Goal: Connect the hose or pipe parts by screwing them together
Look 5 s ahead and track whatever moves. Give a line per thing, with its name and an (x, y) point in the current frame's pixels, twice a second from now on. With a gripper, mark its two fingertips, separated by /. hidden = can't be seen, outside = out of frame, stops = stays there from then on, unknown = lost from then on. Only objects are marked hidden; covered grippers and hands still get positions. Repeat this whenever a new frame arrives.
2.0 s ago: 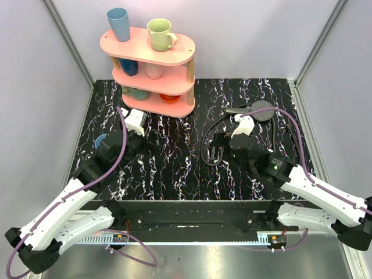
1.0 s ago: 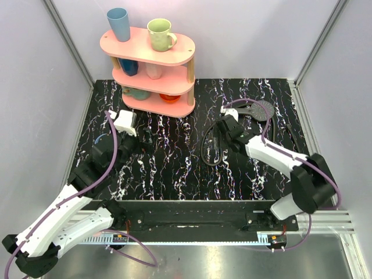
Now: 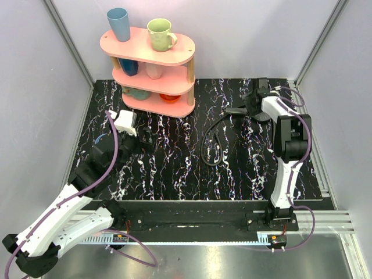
grey shower head: (252, 111) (252, 111) (252, 111) (252, 111) (252, 111) (249, 113) (240, 119) (231, 139) (222, 152) (217, 155) (218, 156)
left gripper: (152, 153)/(151, 131) (154, 152)/(153, 130) (155, 152)/(154, 130) (155, 152)/(154, 130) (155, 152)/(154, 130) (155, 152)/(154, 129) (154, 151)/(153, 128) (162, 152)/(160, 130) (189, 156)/(186, 140) (213, 160)/(206, 144) (218, 164)/(219, 149)
right gripper: (248, 117)/(245, 99) (246, 117)/(243, 98) (242, 118)/(239, 98) (238, 119)/(236, 100) (235, 120)/(234, 104) (234, 121)/(233, 113) (236, 132)/(234, 125) (234, 157)/(231, 150) (232, 171)/(229, 165) (235, 174)/(231, 167) (234, 177)/(229, 169)

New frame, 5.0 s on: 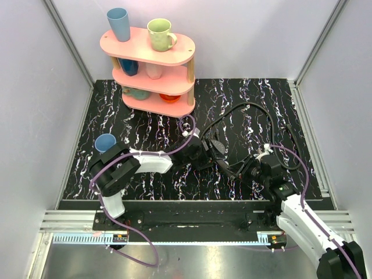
grey shower head: (218, 156) (220, 158) (221, 153) (213, 142) (159, 116) (141, 124) (136, 128) (130, 128) (127, 127) stops
left gripper: (218, 164)/(220, 149) (220, 169)/(227, 157) (221, 164)/(228, 157) (212, 156)/(219, 150) (159, 134)/(168, 126) (140, 144)/(148, 135) (134, 148)/(143, 138) (130, 147)/(138, 138) (127, 147)/(136, 138) stops
right gripper: (234, 177)/(229, 169) (231, 178)/(228, 171) (232, 178)/(227, 169) (234, 173)/(227, 163) (234, 151)/(228, 143) (237, 136)/(232, 129) (272, 123)/(267, 119) (285, 127)/(278, 123) (293, 119)/(286, 113) (294, 121)/(286, 117) (293, 124)/(286, 121)

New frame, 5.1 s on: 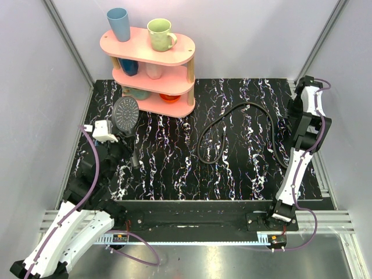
grey shower head: (126, 127) (126, 127) (125, 127) (122, 127) (123, 127) (121, 128) (121, 127) (126, 128) (134, 130) (140, 129) (141, 128)
dark flexible hose: (249, 135) (249, 135) (248, 135) (242, 133) (220, 144) (210, 156) stops
left gripper: (127, 146)/(135, 137) (126, 146)/(135, 137) (125, 146)/(134, 137) (123, 145)/(131, 136) (123, 146)/(132, 137) (122, 146)/(130, 137) (123, 146)/(131, 137) (128, 147)/(136, 138) (136, 148)/(144, 139) (141, 146)/(150, 138) (143, 145)/(151, 137)
right gripper: (292, 124)/(286, 122) (291, 125)/(286, 124) (289, 121)/(284, 120) (267, 105)/(262, 104) (211, 138)/(205, 136) (189, 164)/(184, 160) (193, 167)/(187, 163) (196, 169)/(189, 164) (197, 170)/(189, 163) (183, 167)/(175, 158) (161, 165)/(155, 158)

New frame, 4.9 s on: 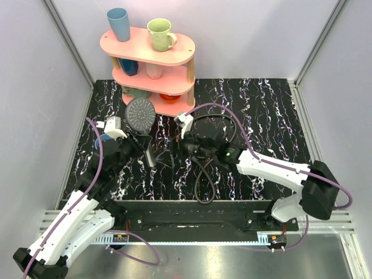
grey shower head: (142, 128) (139, 127) (137, 127) (138, 127) (142, 127) (139, 125) (132, 121) stops
left gripper: (143, 145)/(152, 137) (142, 144)/(150, 136) (143, 144)/(151, 137) (144, 145)/(153, 138) (145, 145)/(153, 138) (141, 143)/(149, 136) (136, 139)/(143, 132) (136, 140)/(143, 133) (136, 140)/(144, 133) (137, 140)/(144, 133) (139, 137)/(146, 130)
right gripper: (163, 166)/(156, 158) (152, 164)/(147, 158) (155, 163)/(148, 157) (161, 164)/(154, 156) (169, 165)/(163, 157) (182, 166)/(176, 158) (198, 167)/(191, 159) (198, 167)/(192, 160) (199, 168)/(193, 162) (197, 166)/(193, 161) (182, 156)/(183, 151)

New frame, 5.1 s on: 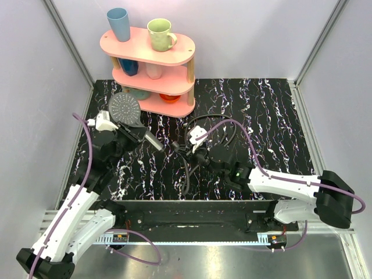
grey shower head: (134, 119) (129, 114) (129, 113) (128, 114) (130, 114) (132, 115) (135, 116) (147, 118) stops
left gripper: (139, 135)/(146, 128) (138, 129)/(146, 121) (138, 128)/(146, 121) (137, 130)/(145, 123) (139, 130)/(147, 123) (142, 132)/(149, 124) (146, 132)/(153, 125) (156, 137)/(162, 130) stops
right gripper: (178, 153)/(181, 148) (177, 153)/(180, 148) (172, 154)/(175, 149) (171, 154)/(175, 149) (171, 154)/(175, 149) (173, 155)/(176, 150) (174, 157)/(177, 152) (176, 163)/(179, 159) (177, 165)/(180, 160) stops

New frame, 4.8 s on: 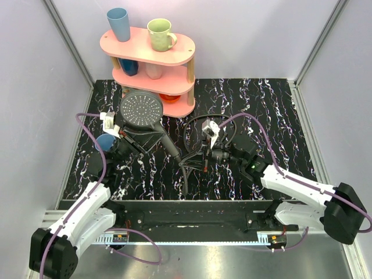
grey shower head: (148, 120) (149, 119) (152, 120) (153, 119) (152, 121) (154, 121) (151, 125) (141, 127) (134, 125) (129, 129) (134, 127)
left gripper: (158, 138)/(164, 133) (159, 137)/(164, 131) (161, 138)/(167, 133) (161, 138)/(167, 134) (161, 140)/(167, 135) (161, 140)/(167, 135) (155, 142)/(162, 137) (145, 143)/(152, 137) (139, 140)/(146, 135) (137, 145)/(144, 138) (144, 143)/(150, 136)
right gripper: (179, 166)/(181, 161) (178, 166)/(180, 161) (175, 163)/(177, 158) (172, 163)/(175, 159) (174, 164)/(176, 160) (175, 158)/(177, 152) (174, 150)/(177, 145) (161, 170)/(157, 161) (155, 179)/(149, 169) (158, 174)/(154, 163) (163, 166)/(167, 159)

